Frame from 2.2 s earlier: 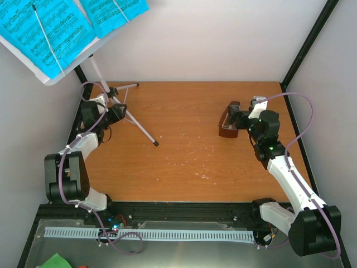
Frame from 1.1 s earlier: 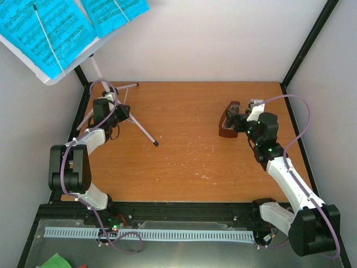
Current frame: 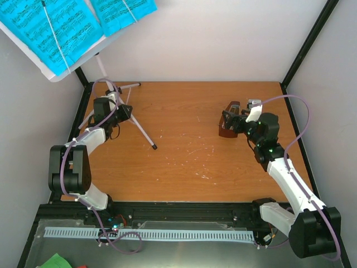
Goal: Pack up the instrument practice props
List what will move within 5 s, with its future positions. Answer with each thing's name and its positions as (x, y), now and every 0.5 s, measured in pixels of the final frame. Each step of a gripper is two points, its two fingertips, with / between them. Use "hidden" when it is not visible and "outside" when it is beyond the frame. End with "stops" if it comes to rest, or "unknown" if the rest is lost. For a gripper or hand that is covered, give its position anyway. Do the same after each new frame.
white perforated music stand: (83, 62) (113, 65) (146, 68) (165, 71) (166, 72) (167, 73) (169, 75) (170, 77) (181, 78) (192, 78) (192, 78)
blue sheet of music: (121, 13) (153, 17) (188, 22) (209, 26) (210, 27) (211, 28) (210, 32) (208, 37) (220, 40) (233, 41) (233, 41)
blue sheet of music: (51, 30) (80, 29) (112, 28) (130, 28) (131, 28) (132, 28) (132, 28) (131, 29) (143, 29) (157, 28) (157, 28)
brown metronome: (230, 120) (230, 120) (230, 120) (230, 120) (230, 120) (230, 120) (231, 121) (232, 121) (241, 125) (250, 128) (250, 128)
robot's left gripper: (130, 108)/(132, 107) (139, 110)/(141, 110) (157, 114)/(158, 114) (172, 120)/(175, 122) (164, 116)/(176, 119) (168, 117)/(173, 118) (159, 120)/(161, 121) (165, 124)/(166, 125) (176, 124)/(178, 125) (162, 111)/(177, 119) (137, 99)/(154, 106)
robot's right gripper: (223, 112)/(242, 111) (221, 110)/(239, 108) (221, 110)/(239, 108) (223, 112)/(242, 110) (226, 117)/(244, 114) (227, 120)/(247, 118) (227, 121)/(247, 119) (227, 123)/(246, 121) (227, 124)/(246, 123) (234, 119)/(254, 122) (270, 70)/(295, 72)

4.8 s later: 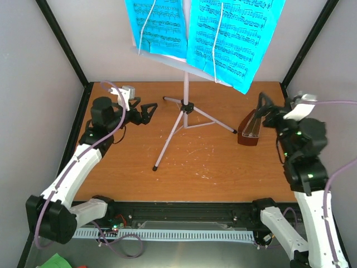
robot's left gripper: (141, 99)/(157, 105) (135, 101)/(152, 107) (145, 71)/(155, 82) (171, 46)/(178, 53) (182, 43)/(186, 49) (192, 44)/(195, 49) (194, 46)/(196, 50) (196, 48)/(197, 49) stops
robot's right gripper: (261, 93)/(286, 98) (260, 67)/(275, 63) (248, 72)/(254, 69) (251, 75)/(259, 71) (253, 81)/(262, 75) (246, 86)/(253, 77) (234, 71)/(239, 63) (213, 54)/(222, 48) (205, 46)/(217, 42) (206, 37)/(212, 36) (209, 35)/(210, 35)

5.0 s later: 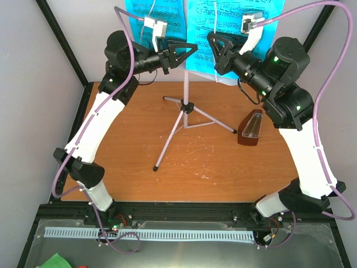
blue sheet of music: (232, 37) (187, 49) (142, 61) (141, 93) (152, 131) (161, 142) stops
robot's left gripper: (196, 46)/(196, 47) (153, 44)/(153, 44) (119, 77)/(119, 77) (126, 120)/(126, 120) (130, 151)/(131, 149) (115, 149)/(126, 137) (116, 99)/(128, 100) (170, 98)/(173, 108) (191, 88)/(192, 97) (194, 92)/(194, 95) (179, 93)/(181, 95)
robot's right gripper: (209, 35)/(210, 35) (210, 35)/(210, 35) (209, 35)/(212, 34) (201, 42)/(216, 37) (205, 52)/(227, 41) (212, 62)/(230, 47) (186, 81)/(200, 64) (198, 137)/(208, 116) (198, 154)/(211, 142) (195, 151)/(209, 140) (197, 151)/(211, 140)

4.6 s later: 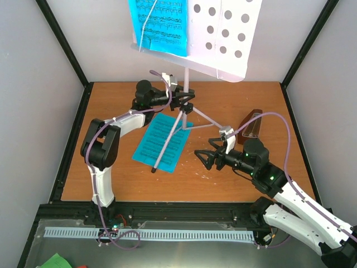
white perforated music stand: (192, 76) (187, 77) (183, 78) (185, 78) stops
blue sheet of music: (159, 27) (157, 30) (156, 34) (160, 35) (163, 35) stops
robot's left gripper: (193, 91)/(194, 95) (175, 92)/(177, 95) (188, 89)/(192, 90) (186, 90)/(204, 99) (154, 103)/(171, 110) (116, 96)/(125, 99) (117, 61)/(122, 68) (127, 52)/(131, 57) (130, 48)/(134, 52) (141, 39)/(146, 44) (141, 39)/(143, 40)
robot's right gripper: (195, 151)/(209, 140) (197, 151)/(211, 140) (202, 149)/(216, 139) (204, 147)/(220, 139) (196, 113)/(215, 106) (172, 78)/(182, 70) (156, 56)/(163, 52) (154, 53)/(161, 50) (154, 49)/(161, 47) (153, 48)/(160, 45) (151, 47)/(157, 45)

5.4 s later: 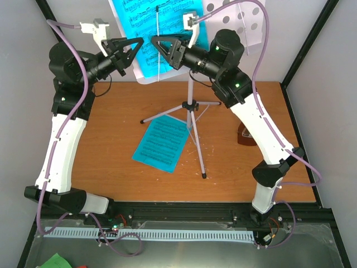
blue sheet of music: (163, 35) (155, 31) (82, 25) (79, 60) (105, 104) (140, 128) (172, 143) (171, 150) stops
robot's left gripper: (142, 39)/(142, 40) (135, 33)/(135, 33) (58, 16)/(58, 16) (61, 75)/(61, 75) (102, 115)/(102, 115) (137, 130)/(137, 130) (160, 144)/(160, 144) (157, 156)/(158, 156) (139, 142)/(152, 140) (177, 135)/(187, 136) (195, 130)/(202, 130)
robot's right gripper: (152, 40)/(153, 39) (151, 40)/(152, 39) (152, 39)/(152, 38) (150, 41)/(155, 37) (159, 61)/(172, 46) (197, 85)/(218, 73) (216, 97)/(241, 93) (219, 105)/(244, 102) (214, 122)/(237, 119) (224, 130)/(244, 133) (227, 131)/(247, 134)

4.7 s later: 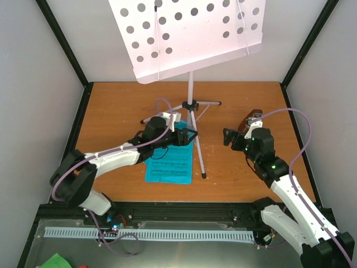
white perforated music stand: (188, 79) (187, 79) (187, 83) (192, 87) (194, 86) (194, 86) (194, 86) (194, 86) (196, 85) stops
robot's left gripper: (187, 133)/(197, 133) (198, 128)/(202, 129) (195, 134)/(197, 135) (189, 140)/(190, 141) (181, 127)/(189, 135) (144, 98)/(163, 105) (133, 110)/(153, 117) stops
robot's right gripper: (225, 129)/(244, 133) (228, 133)/(248, 136) (228, 135)/(248, 139) (225, 137)/(244, 140) (211, 136)/(222, 139) (199, 120)/(205, 121) (194, 119)/(196, 120) (196, 120)/(197, 119) (197, 120)/(198, 118) (199, 118)/(202, 114) (203, 113)/(222, 103)

